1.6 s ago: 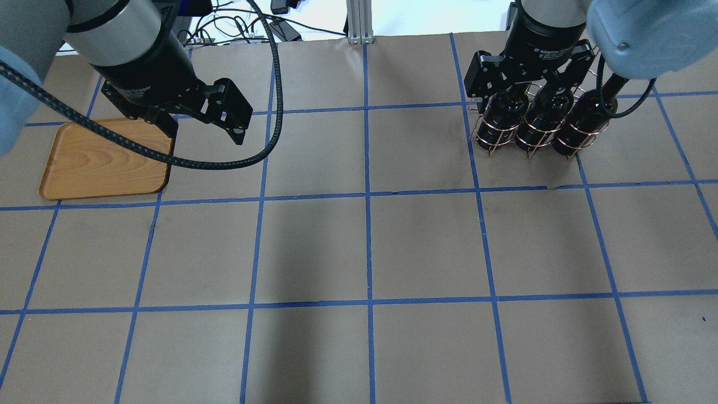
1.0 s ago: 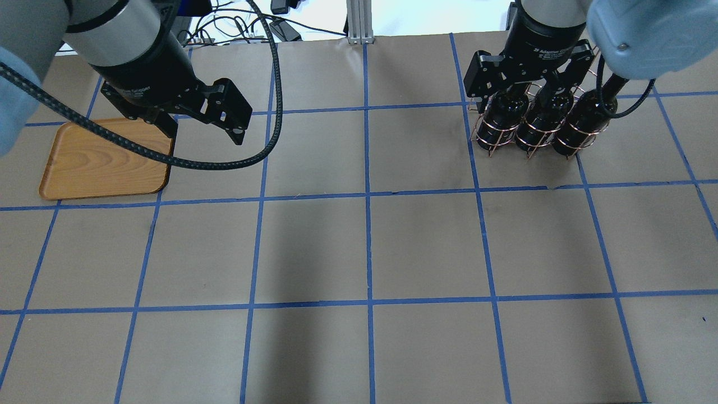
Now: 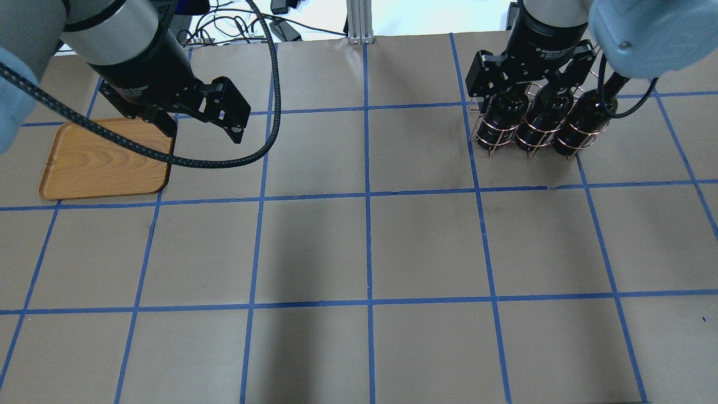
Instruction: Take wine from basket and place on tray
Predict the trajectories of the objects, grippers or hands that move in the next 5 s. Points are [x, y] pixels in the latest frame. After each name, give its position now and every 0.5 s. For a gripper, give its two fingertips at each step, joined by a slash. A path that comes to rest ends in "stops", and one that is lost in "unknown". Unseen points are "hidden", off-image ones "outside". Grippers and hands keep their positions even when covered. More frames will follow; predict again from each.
robot's right gripper: [483, 110]/[541, 105] [483, 108]/[542, 104] [515, 91]/[573, 87] [567, 75]/[624, 65] [570, 75]/[611, 67] [558, 74]/[606, 64] [550, 75]/[591, 68] [550, 78]/[584, 72] [551, 78]/[581, 73] [552, 75]/[580, 70] [557, 74]/[572, 72]

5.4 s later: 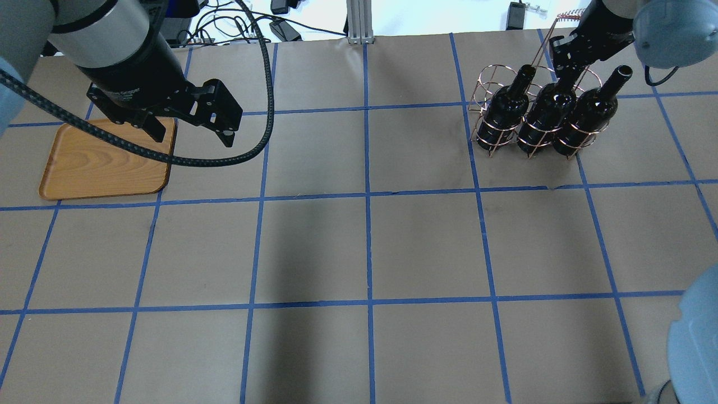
dark wine bottle: [549, 110] [552, 106] [562, 93] [548, 108] [546, 113] [546, 113] [546, 113] [546, 113] [546, 113] [546, 113] [554, 107]
robot's right gripper: [558, 72]/[574, 70] [563, 66]/[579, 64] [576, 53]/[592, 51] [589, 52]/[590, 52] [575, 59]/[581, 58] [552, 57]/[594, 50] [546, 78]/[586, 73] [547, 89]/[584, 85] [552, 92]/[579, 88] [557, 92]/[573, 90] [568, 84]/[585, 82]

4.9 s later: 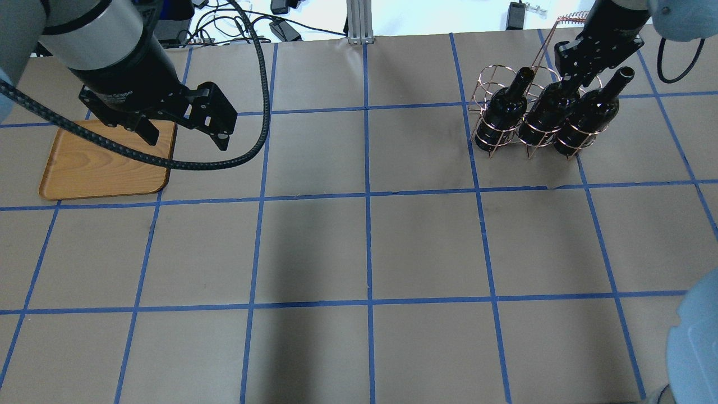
dark wine bottle: [552, 109] [572, 96] [572, 108] [527, 127] [435, 154] [372, 184] [339, 213] [329, 219] stops
robot's left gripper: [158, 139]/[223, 143] [157, 139]/[222, 143] [158, 139]/[223, 143] [158, 139]/[223, 143] [142, 138]/[207, 141] [96, 139]/[165, 139] [72, 144]/[142, 140] [69, 147]/[140, 142] [70, 147]/[140, 143] [80, 149]/[149, 144] [116, 151]/[183, 140]
robot's right gripper: [565, 86]/[582, 83] [593, 77]/[612, 74] [609, 90]/[631, 86] [543, 105]/[565, 104] [434, 133]/[454, 134] [351, 166]/[370, 168] [320, 199]/[338, 202] [314, 205]/[334, 209] [319, 162]/[374, 172] [409, 105]/[466, 107] [477, 86]/[534, 85]

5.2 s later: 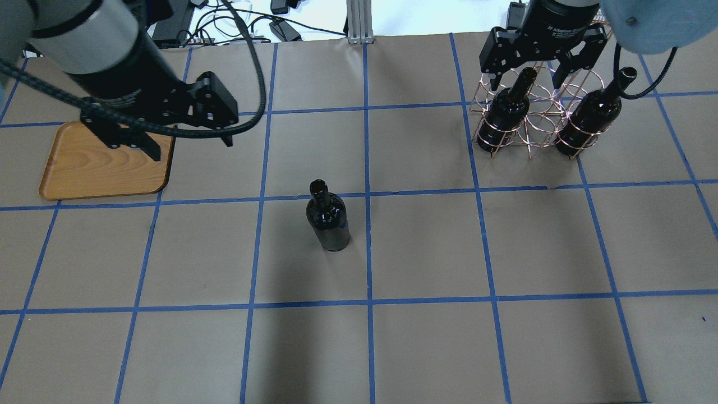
dark wine bottle: [328, 219] [328, 219] [328, 219] [328, 219] [328, 219] [328, 219] [325, 211] [299, 183] [224, 143] [150, 140] [76, 137]
robot's left gripper: [164, 155]/[230, 141] [244, 166]/[304, 157] [272, 170]/[329, 166] [285, 185]/[338, 181] [297, 193]/[342, 188] [304, 194]/[336, 191] [311, 193]/[329, 192] [283, 158]/[301, 158] [182, 111]/[201, 111] [71, 94]/[88, 93] [11, 105]/[28, 104]
robot's right gripper: [494, 86]/[552, 85] [502, 86]/[560, 85] [494, 94]/[552, 93] [492, 101]/[549, 97] stops

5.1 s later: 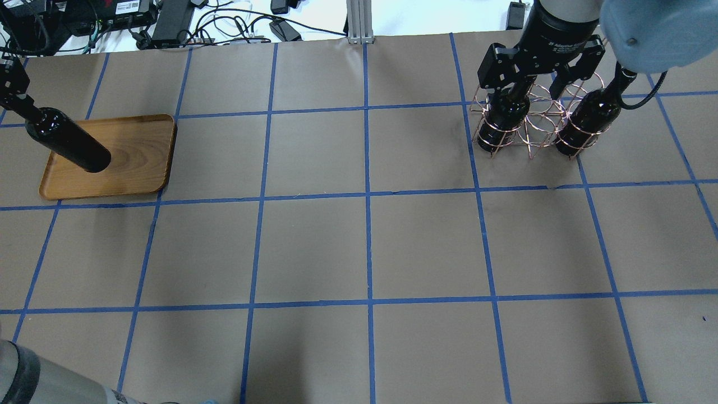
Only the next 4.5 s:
robot's left gripper: [6, 106]/[23, 106] [1, 107]/[17, 106] [7, 112]/[23, 111] [10, 117]/[25, 116] [7, 121]/[28, 119] outside/[21, 104] outside/[30, 81] [65, 70]/[120, 70] [116, 91]/[174, 89] [118, 95]/[177, 93]

